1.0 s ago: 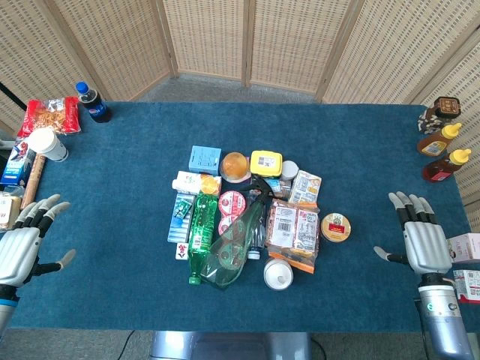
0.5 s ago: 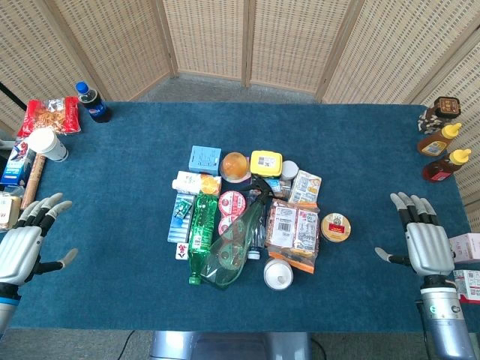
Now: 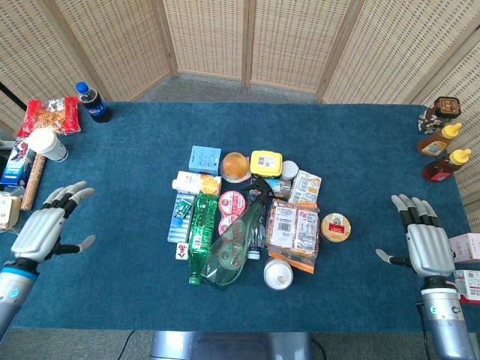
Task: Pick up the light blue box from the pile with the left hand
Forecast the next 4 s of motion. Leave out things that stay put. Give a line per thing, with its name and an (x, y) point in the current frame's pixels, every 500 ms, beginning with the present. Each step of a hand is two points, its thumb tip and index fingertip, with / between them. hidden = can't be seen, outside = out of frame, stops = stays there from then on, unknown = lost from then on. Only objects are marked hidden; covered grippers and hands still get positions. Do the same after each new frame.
light blue box: (205, 160) (205, 160) (205, 160) (205, 160) (205, 161) (204, 161) (199, 155) (189, 140) (183, 126)
left robot hand: (95, 236)/(94, 190) (133, 211)/(137, 164) (168, 193)/(174, 151) (189, 180)/(192, 140) (203, 176)/(206, 138) (205, 174)/(208, 145) (198, 167)/(201, 138) (187, 154)/(188, 121) (181, 142)/(179, 105)
right robot hand: (377, 250)/(392, 196) (381, 249)/(399, 195) (387, 249)/(406, 195) (398, 251)/(422, 197) (410, 254)/(437, 201) (418, 256)/(449, 204) (418, 256)/(450, 204) (410, 256)/(440, 205) (405, 257)/(434, 206)

